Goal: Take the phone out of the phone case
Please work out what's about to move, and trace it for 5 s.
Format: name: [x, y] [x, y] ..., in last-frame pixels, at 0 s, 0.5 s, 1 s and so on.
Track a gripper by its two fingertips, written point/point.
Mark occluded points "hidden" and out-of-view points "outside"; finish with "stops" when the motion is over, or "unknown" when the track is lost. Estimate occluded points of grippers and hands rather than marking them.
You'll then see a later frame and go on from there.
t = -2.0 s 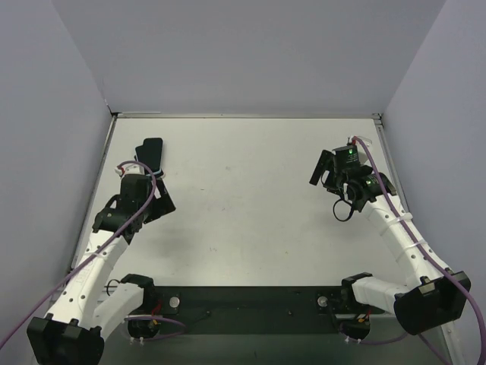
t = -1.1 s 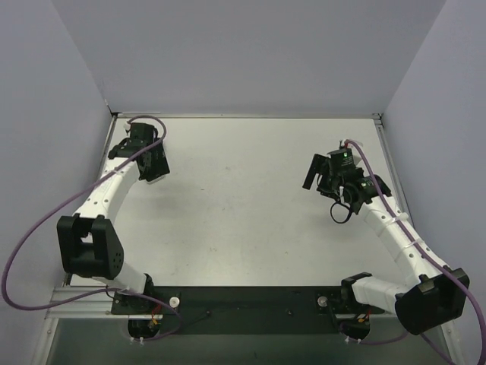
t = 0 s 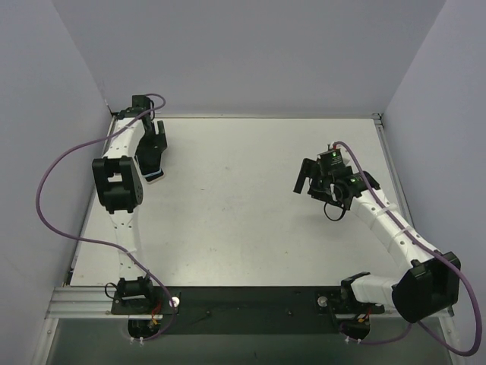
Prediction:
blue phone: [152, 154] [152, 154] [166, 158] [193, 168] [226, 197] [234, 205] [237, 207] [241, 204] [251, 198] [256, 195] [249, 195]
black phone case: [152, 154] [152, 154] [166, 158] [193, 168] [226, 197] [234, 205] [237, 207] [241, 204] [251, 198] [256, 195] [249, 195]
robot's left gripper: [138, 155]/[160, 152] [140, 160]/[162, 157] [143, 159]/[162, 158] [186, 166]/[205, 169] [217, 201]/[237, 202] [226, 208]/[245, 207] [230, 210]/[249, 210] [230, 206]/[251, 206] [226, 195]/[238, 189] [247, 204]/[253, 197] [250, 202]/[252, 198]
robot's right gripper: [296, 189]/[324, 198] [294, 191]/[322, 200] [291, 193]/[319, 202] [290, 194]/[317, 202] [292, 195]/[315, 210] [257, 190]/[274, 207] [243, 194]/[252, 203] [252, 189]/[254, 191] [272, 167]/[272, 169] [255, 182]/[255, 183] [248, 180]/[249, 181]

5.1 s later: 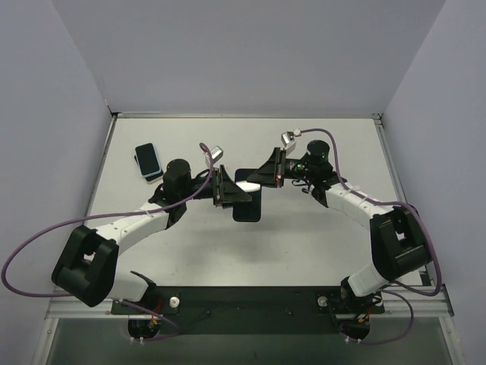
blue phone: [248, 195] [244, 190] [236, 179] [234, 172] [230, 171] [228, 170] [227, 169] [225, 168] [224, 168] [227, 162] [231, 157]
black phone case: [248, 195] [244, 190] [236, 179] [234, 172] [230, 171] [228, 170] [227, 169] [225, 168] [224, 168] [227, 162] [231, 157]
robot's left gripper: [251, 201]/[252, 198] [250, 198]/[250, 197] [240, 182]/[241, 180] [239, 176]/[239, 174] [235, 173]/[235, 172] [235, 172]/[235, 170] [234, 171]/[235, 169] [233, 169]/[233, 167] [231, 169]/[232, 167] [238, 163]/[238, 162] [239, 158]/[238, 156]
robot's right gripper: [247, 179]/[248, 180] [246, 176]/[250, 185] [259, 180]/[269, 190] [248, 181]/[251, 187] [239, 176]/[239, 178] [236, 177]/[235, 179] [246, 180]/[246, 189] [245, 178]/[244, 186] [240, 178]/[240, 180] [247, 176]/[248, 177] [249, 170]/[249, 171]

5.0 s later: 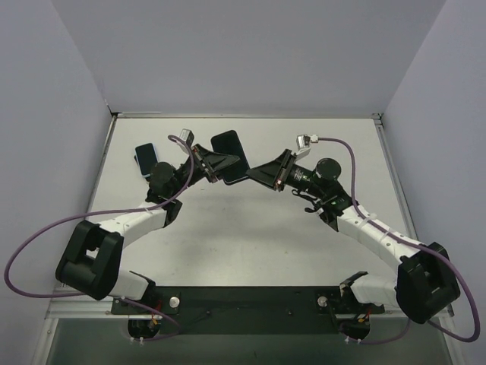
blue phone: [231, 157] [227, 150] [226, 145] [214, 127] [204, 116] [203, 114] [206, 117] [207, 118] [222, 137] [241, 164] [261, 178]
black phone case: [231, 157] [227, 150] [226, 145] [214, 127] [204, 116] [203, 114] [206, 117] [207, 118] [222, 137] [241, 164] [261, 178]
robot's left gripper: [239, 158]/[238, 157] [235, 150]/[235, 149] [234, 144]/[233, 142] [224, 125]/[223, 123] [214, 112]/[212, 110] [215, 113]/[214, 111] [218, 116]/[216, 115] [219, 117]/[218, 116] [231, 136]/[230, 135] [251, 186]/[256, 175] [243, 200]/[256, 192]
robot's right gripper: [248, 170]/[249, 172] [247, 160]/[246, 162] [246, 152]/[245, 155] [239, 133]/[237, 136] [229, 120]/[226, 123] [229, 124]/[227, 127] [228, 129]/[228, 131] [221, 128]/[221, 132] [233, 147]/[234, 148] [250, 172]/[252, 173] [271, 178]/[274, 179]

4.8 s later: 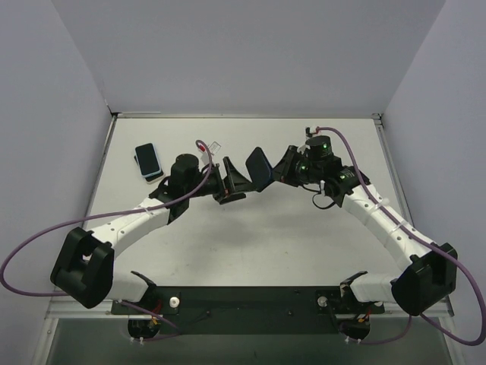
blue phone: [260, 170] [264, 196] [262, 207] [260, 206] [254, 200] [249, 197] [258, 202] [258, 198] [269, 198] [268, 215] [259, 212]
black phone case: [260, 170] [264, 196] [262, 207] [260, 206] [254, 200] [250, 197] [258, 202] [259, 198] [270, 198] [269, 215] [261, 212]
robot's left gripper: [245, 195]/[256, 187] [234, 202]/[248, 194] [223, 205]/[236, 194] [224, 205]/[237, 195] [223, 207]/[237, 197] [215, 205]/[229, 194] [216, 207]/[230, 196] [228, 208]/[241, 197] [233, 207]/[244, 195] [223, 211]/[236, 198] [221, 214]/[235, 202]
robot's right gripper: [268, 175]/[271, 176] [270, 201]/[273, 201] [269, 220]/[275, 219] [262, 218]/[267, 217] [256, 213]/[261, 213] [250, 207]/[253, 207] [262, 216]/[264, 216] [258, 210]/[261, 211] [267, 207]/[270, 207] [272, 226]/[275, 225] [263, 227]/[266, 226]

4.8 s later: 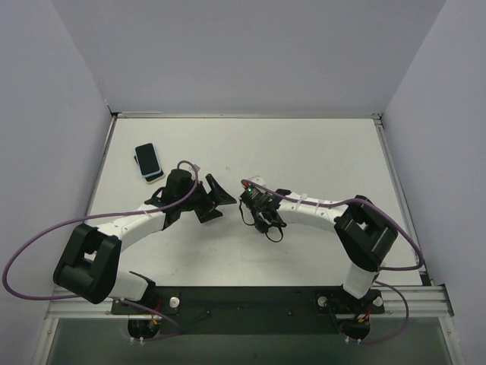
blue phone: [260, 212] [258, 213] [255, 212] [253, 211] [249, 211] [245, 211] [241, 206] [243, 194] [257, 178] [270, 170] [254, 160]
black phone case: [261, 212] [260, 212] [258, 212] [256, 211] [255, 211] [259, 204] [304, 174] [341, 157] [343, 165] stops
robot's left gripper: [222, 213]/[235, 200] [222, 216]/[236, 204] [238, 227]/[254, 224] [237, 224]/[255, 224] [242, 220]/[252, 221] [241, 220]/[241, 220] [234, 221]/[234, 221] [235, 206]/[236, 206] [251, 187]/[252, 187] [265, 178]/[265, 178] [251, 172]/[252, 172]
robot's right gripper: [264, 225]/[266, 224] [263, 226]/[266, 225] [259, 227]/[262, 227] [257, 228]/[259, 227] [254, 228]/[256, 228] [260, 224]/[263, 224] [292, 177]/[294, 179] [328, 159]/[333, 169] [334, 175]/[348, 197] [324, 203]/[340, 223] [321, 201]/[338, 221]

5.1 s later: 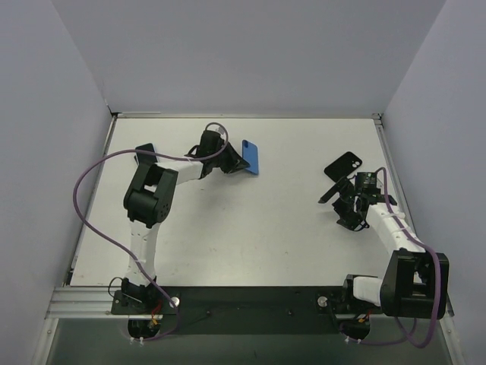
robot's left gripper: [248, 166]/[249, 166] [224, 173]/[243, 166] [165, 164]/[187, 157] [146, 168]/[168, 162] [134, 171]/[156, 165] [136, 170]/[157, 163] [138, 169]/[160, 162] [138, 170]/[159, 162] [138, 171]/[159, 164] [140, 174]/[160, 167] [141, 175]/[160, 169]
robot's right gripper: [320, 202]/[338, 221] [317, 202]/[335, 221] [307, 197]/[326, 215] [301, 193]/[320, 210] [297, 192]/[315, 208] [295, 190]/[313, 206] [288, 193]/[307, 208] [284, 195]/[304, 209] [283, 194]/[303, 208] [280, 193]/[300, 206] [279, 193]/[299, 207]

